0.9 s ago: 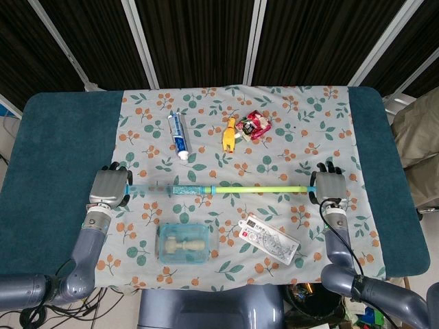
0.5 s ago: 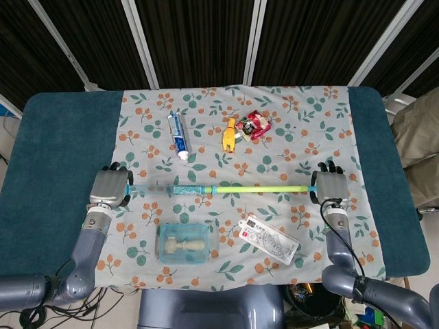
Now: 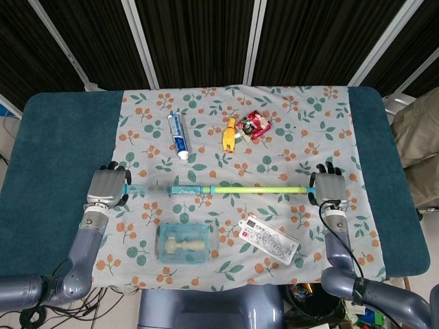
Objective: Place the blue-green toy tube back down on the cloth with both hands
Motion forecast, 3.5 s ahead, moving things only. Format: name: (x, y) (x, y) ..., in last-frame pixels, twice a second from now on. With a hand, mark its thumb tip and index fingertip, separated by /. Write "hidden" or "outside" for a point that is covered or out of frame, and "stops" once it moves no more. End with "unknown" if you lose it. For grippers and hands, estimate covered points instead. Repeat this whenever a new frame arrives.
blue-green toy tube: (219, 190) (221, 190) (221, 190) (222, 191) (223, 193) (225, 195) (227, 197) (228, 198)
left robot hand: (126, 195)/(129, 184) (129, 196)/(132, 184) (144, 196)/(147, 184) (161, 197)/(164, 185) (169, 198)/(173, 188) (165, 202)/(171, 171) (150, 206)/(158, 159) (135, 209)/(142, 160)
right robot hand: (311, 194)/(311, 186) (311, 194)/(311, 186) (298, 194)/(297, 185) (282, 196)/(281, 187) (277, 197)/(276, 189) (282, 199)/(281, 172) (300, 203)/(300, 162) (321, 207)/(322, 164)

